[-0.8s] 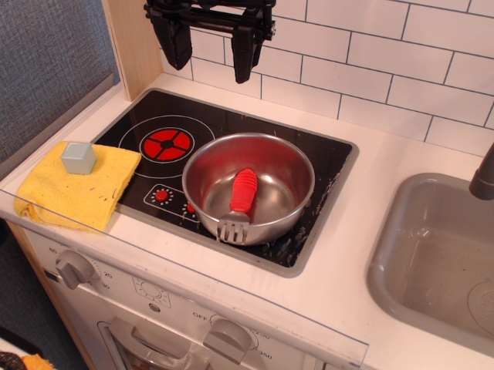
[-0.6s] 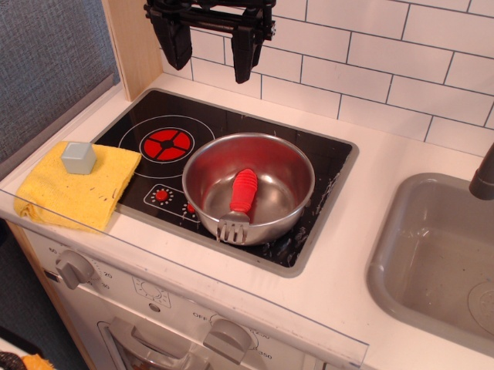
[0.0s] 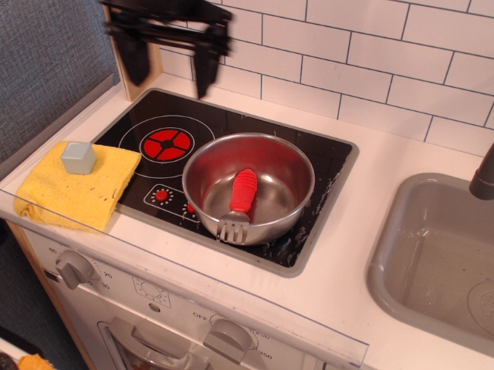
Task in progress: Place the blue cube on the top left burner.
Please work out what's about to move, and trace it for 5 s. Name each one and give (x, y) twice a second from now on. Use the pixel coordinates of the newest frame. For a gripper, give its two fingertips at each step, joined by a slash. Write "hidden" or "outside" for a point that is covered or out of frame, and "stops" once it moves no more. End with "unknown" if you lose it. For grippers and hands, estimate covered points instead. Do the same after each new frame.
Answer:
blue cube: (79, 158) (79, 158) (79, 158) (79, 158) (74, 158) (68, 140) (93, 85) (149, 86) (171, 111) (180, 121) (184, 121)
black robot gripper: (138, 85)/(201, 98) (48, 115)/(109, 127) (27, 148)/(82, 161) (42, 161)/(93, 173) (49, 167)/(86, 176) (47, 152)/(80, 159) (73, 96)/(107, 103) (131, 95)/(161, 105) (149, 118)/(184, 131) (154, 135)/(195, 148) (169, 101)/(211, 114)

